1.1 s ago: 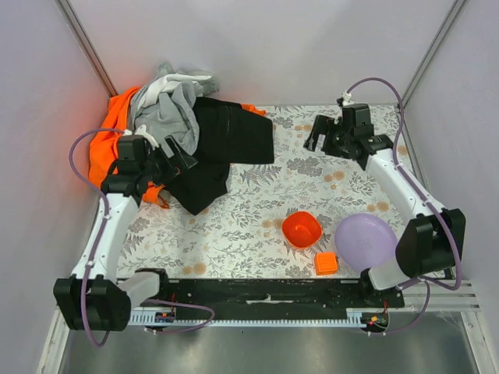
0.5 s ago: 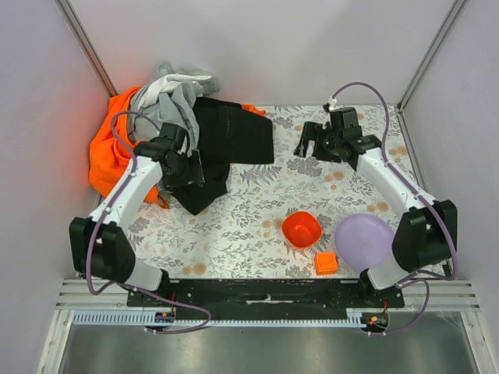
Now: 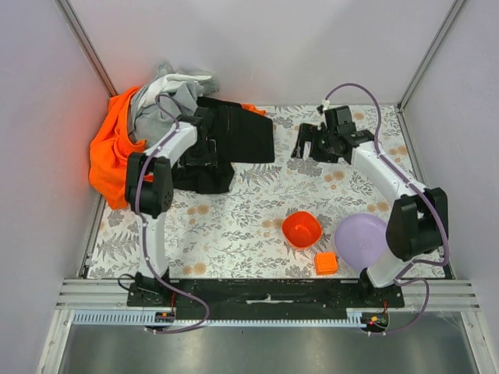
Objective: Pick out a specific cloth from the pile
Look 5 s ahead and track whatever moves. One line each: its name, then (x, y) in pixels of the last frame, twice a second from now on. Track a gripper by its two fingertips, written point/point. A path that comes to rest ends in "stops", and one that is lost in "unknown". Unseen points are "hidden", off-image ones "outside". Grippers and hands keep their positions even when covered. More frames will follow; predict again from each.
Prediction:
teal cloth: hidden hidden (189, 164) (188, 164) (188, 164) (188, 165) (208, 150) (229, 117) (238, 104) (299, 96) (370, 113)
black cloth: (220, 146) (216, 136) (200, 126) (199, 126) (198, 127) (197, 129) (197, 137) (204, 149) (208, 152) stops
left gripper: (214, 166)/(187, 167) (194, 118)/(186, 120) (154, 90)/(151, 95) (150, 91)/(146, 97) (152, 93)/(148, 99) (153, 99)/(149, 104) (151, 111)/(149, 116) (141, 116)/(149, 129) (133, 104)/(156, 130) (145, 104)/(173, 130) (191, 102)/(215, 132)
right gripper: (294, 157)/(314, 160) (279, 158)/(300, 159) (238, 170)/(259, 172) (208, 171)/(226, 182) (201, 160)/(211, 171) (205, 154)/(210, 159) (215, 119)/(219, 123) (214, 71)/(217, 75) (243, 56)/(245, 60) (316, 41)/(318, 45) (369, 68)/(373, 73)

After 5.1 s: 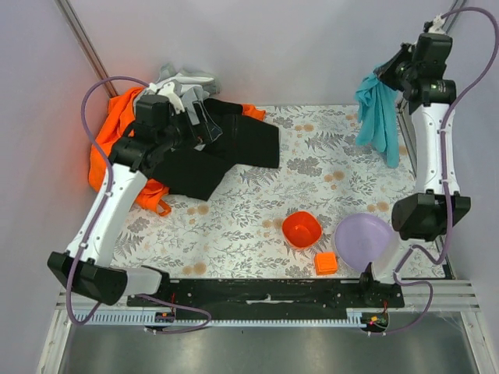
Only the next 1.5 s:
teal cloth: (379, 115) (368, 153) (361, 148) (356, 145)
left gripper: (197, 102)/(221, 132) (198, 110)/(219, 139) (190, 110)/(209, 141) (183, 120)/(200, 151)
right gripper: (375, 72)/(379, 76) (363, 129)/(367, 133) (353, 118)/(371, 128) (355, 126)/(373, 136)

